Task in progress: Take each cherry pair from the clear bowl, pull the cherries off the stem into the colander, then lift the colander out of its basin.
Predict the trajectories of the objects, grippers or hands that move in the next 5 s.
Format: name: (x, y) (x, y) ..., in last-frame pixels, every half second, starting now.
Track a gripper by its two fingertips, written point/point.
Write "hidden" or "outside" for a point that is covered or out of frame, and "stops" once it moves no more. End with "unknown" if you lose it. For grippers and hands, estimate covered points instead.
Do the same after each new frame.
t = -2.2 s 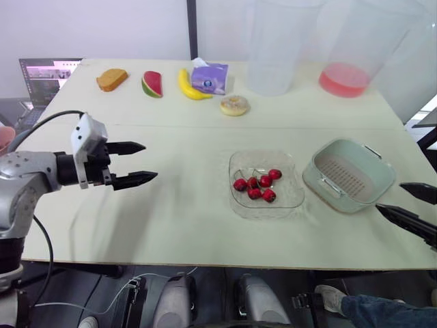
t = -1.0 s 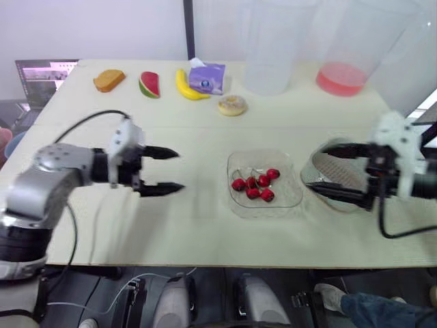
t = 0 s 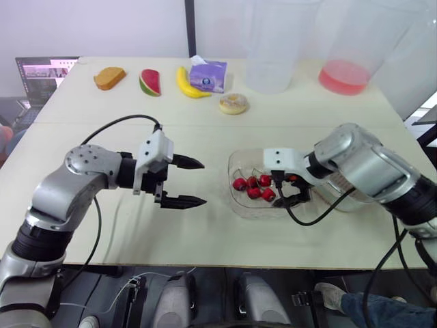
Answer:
red cherry: (268, 195) (265, 195) (264, 196) (263, 196) (264, 182) (264, 167) (259, 158) (256, 157) (256, 160) (255, 162) (239, 163)
red cherry: (254, 193) (251, 193) (250, 193) (249, 194) (248, 180) (247, 165) (243, 155) (240, 159) (240, 160) (239, 162) (222, 160)
green forked cherry stem: (259, 182) (255, 180) (254, 179) (253, 179) (252, 165) (251, 151) (250, 145) (249, 147) (247, 149) (246, 150) (229, 150)
left gripper: (205, 167)/(208, 202) (204, 165)/(207, 200) (204, 165)/(207, 200) (204, 164)/(207, 199) (208, 157)/(212, 191) (212, 150)/(216, 184) (228, 137)/(238, 160) (241, 133)/(255, 146) (246, 139)/(254, 146) (248, 144)/(253, 147) (232, 144)/(236, 147)
right gripper: (272, 176)/(271, 204) (268, 180)/(269, 199) (265, 182)/(266, 203) (262, 184)/(264, 208) (264, 175)/(265, 190) (266, 166)/(266, 172) (260, 154)/(262, 162) (254, 152)/(258, 161) (254, 154)/(258, 163) (253, 149)/(258, 169) (249, 141)/(247, 175)

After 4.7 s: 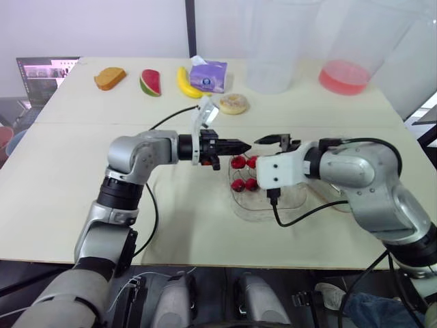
red cherry: (253, 162) (229, 163) (234, 163) (237, 165) (253, 172) (286, 164) (343, 170) (333, 182) hidden hidden hidden
red cherry: (238, 162) (210, 159) (216, 160) (215, 160) (219, 158) (215, 156) (206, 160) (206, 159) (213, 161) (220, 163) (243, 168)
green forked cherry stem: (245, 150) (218, 149) (224, 150) (224, 150) (228, 150) (224, 148) (217, 150) (215, 149) (220, 151) (225, 153) (227, 156)
left gripper: (247, 144)/(252, 147) (222, 144)/(226, 148) (228, 144)/(232, 148) (229, 143)/(233, 146) (230, 141)/(234, 145) (226, 139)/(230, 142) (217, 141)/(221, 144) (216, 140)/(220, 143) (221, 141)/(225, 145) (226, 143)/(230, 147) (229, 146)/(233, 149)
right gripper: (253, 142)/(259, 173) (247, 141)/(239, 176) (228, 147)/(218, 176) (227, 160)/(225, 168) (243, 169)/(243, 176) (278, 158)/(277, 164) (343, 157)/(337, 166) (347, 131)/(318, 144) (298, 142)/(278, 154) (248, 153)/(237, 163) (239, 159)/(230, 168)

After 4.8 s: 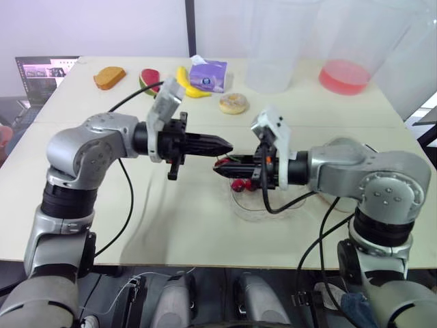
red cherry: (224, 164) (273, 174) (322, 185) (361, 193) hidden hidden hidden hidden (361, 193) stops
green forked cherry stem: (228, 154) (226, 158) (224, 162) (215, 164) (180, 166) (160, 182) (156, 181) stops
left gripper: (229, 144)/(234, 148) (227, 148)/(231, 151) (225, 151)/(229, 155) (215, 154)/(219, 157) (180, 156)/(182, 158) (161, 176)/(163, 178) (157, 170)/(165, 177) (166, 157)/(176, 180) (186, 158)/(189, 193) (195, 159)/(197, 195) (199, 160)/(202, 195)
right gripper: (218, 160)/(212, 169) (270, 157)/(256, 168) (322, 155)/(301, 166) (347, 153)/(321, 169) (276, 153)/(261, 188) (265, 159)/(250, 193) (266, 155)/(251, 187) (286, 160)/(269, 190) (303, 168)/(288, 195) (281, 163)/(274, 192) (271, 163)/(269, 193)

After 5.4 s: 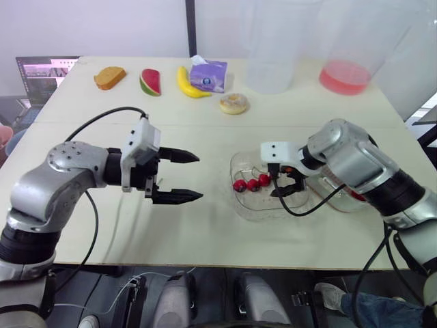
red cherry: (273, 174) (274, 175) (279, 181) (281, 185) (281, 185) (281, 186) (281, 185) (279, 179) (268, 167) (258, 164) (252, 168)
red cherry: (264, 180) (265, 180) (265, 182) (265, 183) (265, 183) (265, 183) (265, 183) (263, 174) (252, 161) (242, 160) (235, 167)
green forked cherry stem: (260, 171) (262, 171) (267, 171) (267, 173) (267, 173) (268, 173) (269, 172) (269, 164) (262, 150) (251, 148) (243, 153)
left gripper: (200, 160)/(203, 195) (200, 160)/(203, 195) (200, 159)/(203, 194) (200, 159)/(204, 194) (201, 160)/(205, 195) (202, 161)/(206, 195) (203, 162)/(207, 195) (203, 163)/(207, 196) (209, 144)/(215, 176) (224, 134)/(233, 161) (240, 138)/(252, 160)
right gripper: (271, 166)/(270, 195) (272, 168)/(271, 195) (277, 175)/(278, 185) (277, 175)/(278, 181) (277, 181)/(279, 189) (277, 177)/(280, 199) (278, 180)/(280, 193) (278, 175)/(279, 183) (270, 163)/(271, 171) (260, 161)/(262, 169) (253, 166)/(256, 173)

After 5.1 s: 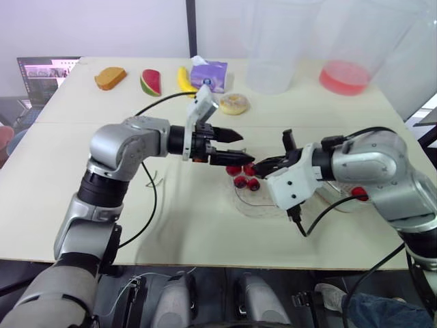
red cherry: (251, 169) (249, 167) (247, 166) (245, 164) (244, 163) (243, 161) (245, 166) (253, 173) (295, 170) (343, 166) (331, 175)
red cherry: (234, 169) (232, 166) (230, 162) (228, 159) (227, 157) (227, 156) (227, 161) (225, 157) stops
green forked cherry stem: (241, 154) (239, 152) (237, 150) (235, 148) (234, 146) (234, 145) (235, 150) (234, 148) stops
left gripper: (244, 139)/(255, 159) (244, 139)/(253, 154) (243, 140)/(250, 149) (243, 140)/(247, 143) (242, 139)/(246, 142) (242, 138)/(246, 141) (242, 143)/(246, 146) (239, 138)/(243, 142) (237, 134)/(240, 137) stops
right gripper: (251, 167)/(255, 174) (252, 156)/(253, 175) (253, 146)/(251, 176) (253, 135)/(249, 176) (249, 155)/(238, 180) (245, 153)/(235, 169) (245, 161)/(240, 171) (254, 169)/(248, 177) (295, 166)/(290, 174) (352, 149)/(336, 160) (311, 143)/(285, 159)

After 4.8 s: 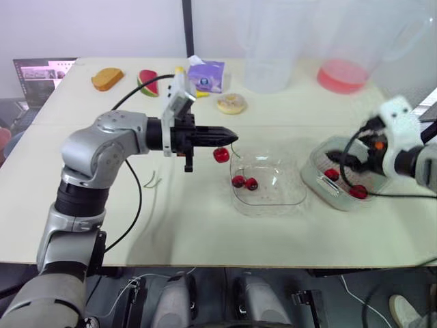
red cherry: (331, 175) hidden hidden hidden hidden hidden (345, 189) (344, 188) (343, 187) hidden hidden
red cherry: (221, 154) (224, 156) (229, 154) (232, 160) (294, 154) (330, 165) (336, 168) stops
green forked cherry stem: (229, 146) (233, 147) (237, 146) (237, 146) (232, 148) (234, 151) (235, 151) (220, 153) (200, 159) (179, 169) (158, 179)
left gripper: (235, 135)/(239, 138) (238, 136)/(242, 139) (242, 135)/(247, 137) (242, 135)/(245, 137) (233, 135)/(236, 138) (234, 138)/(237, 141) (235, 138)/(239, 142) (219, 141)/(223, 143) (197, 146)/(203, 149) (173, 154)/(186, 160) (149, 162)/(168, 170)
right gripper: (356, 139)/(325, 153) (242, 150)/(225, 168) (225, 145)/(208, 163) (225, 157)/(220, 164) (287, 151)/(280, 157) (339, 161)/(320, 172) (364, 132)/(335, 147) (329, 148)/(308, 174) (298, 164)/(285, 198) (297, 160)/(283, 194) (295, 156)/(281, 190)

